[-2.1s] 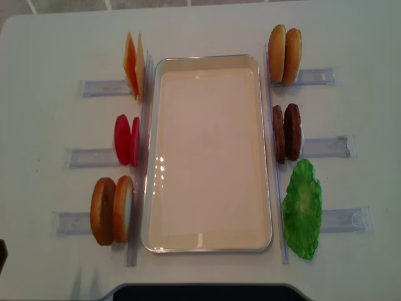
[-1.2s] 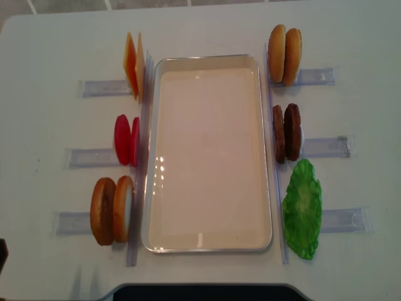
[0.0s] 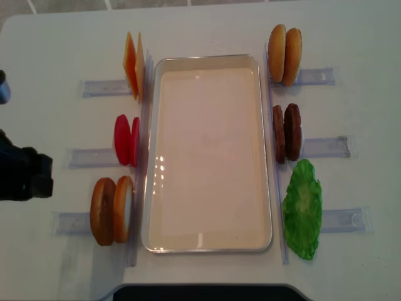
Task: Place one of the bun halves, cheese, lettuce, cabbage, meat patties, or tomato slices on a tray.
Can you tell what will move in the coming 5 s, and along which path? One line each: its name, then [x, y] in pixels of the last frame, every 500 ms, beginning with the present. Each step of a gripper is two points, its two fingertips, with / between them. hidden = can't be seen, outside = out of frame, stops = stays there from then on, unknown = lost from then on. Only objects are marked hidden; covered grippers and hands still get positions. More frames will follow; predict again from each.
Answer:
bun half with white cut face: [123, 209] [123, 209] [123, 209] [123, 209] [123, 209] [123, 209] [123, 209] [122, 207] [121, 202] [116, 189] [124, 154]
black robot gripper: [49, 193]/[23, 197] [79, 191]/[56, 196] [105, 193]/[83, 198] [125, 196]/[105, 200] [131, 199]/[112, 202] [133, 203]/[115, 204] [134, 205]/[117, 205] [132, 205]/[119, 205] [130, 199]/[117, 199] [125, 185]/[112, 187] [132, 154]/[119, 156]

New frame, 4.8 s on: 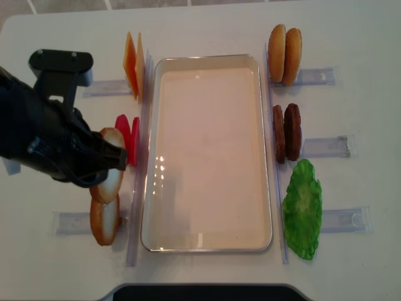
bun half with white cut face: [107, 166] [161, 129] [191, 130] [185, 120] [199, 143] [203, 156] [208, 169] [209, 175] [207, 176] [205, 177] [203, 179]
black robot gripper: [118, 163]/[104, 166] [162, 133]/[150, 137] [187, 138]/[179, 142] [179, 127]/[173, 133] [191, 147]/[187, 152] [197, 159]/[193, 164] [203, 171]/[198, 176] [206, 175]/[200, 182] [208, 174]/[198, 185] [205, 172]/[193, 185] [188, 165]/[177, 173]

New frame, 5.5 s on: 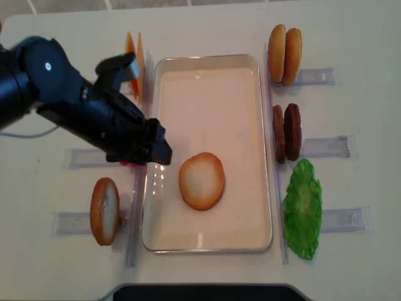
black robot gripper: [169, 157]/[159, 161] [126, 158]/[113, 161] [82, 159]/[67, 161] [45, 167]/[27, 168] [32, 204]/[14, 206] [20, 242]/[1, 244] stops

